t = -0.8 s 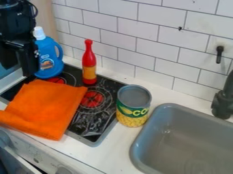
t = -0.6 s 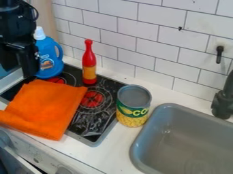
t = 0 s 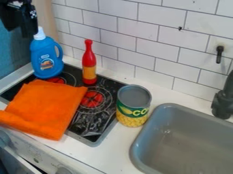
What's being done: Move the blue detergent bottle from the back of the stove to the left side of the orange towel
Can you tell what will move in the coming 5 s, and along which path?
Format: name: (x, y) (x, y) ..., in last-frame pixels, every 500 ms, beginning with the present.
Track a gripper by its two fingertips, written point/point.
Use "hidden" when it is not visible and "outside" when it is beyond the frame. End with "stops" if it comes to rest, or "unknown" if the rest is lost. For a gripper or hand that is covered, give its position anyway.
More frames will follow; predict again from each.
blue detergent bottle: (46, 56) (46, 56) (46, 56) (46, 56) (46, 57) (46, 59) (24, 62) (3, 67) (1, 76) (0, 80) (0, 81)
black robot gripper: (11, 30)/(29, 37) (6, 21)/(25, 28) (14, 29)/(32, 34) (26, 35)/(42, 39) (33, 36)/(47, 39) (33, 39)/(46, 42) (17, 40)/(23, 43) (0, 39)/(1, 43) outside outside outside

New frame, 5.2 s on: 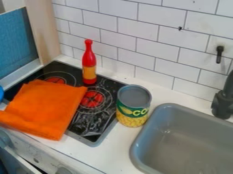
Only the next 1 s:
black robot gripper: outside (0, 36)/(0, 43) (6, 51)/(25, 58)

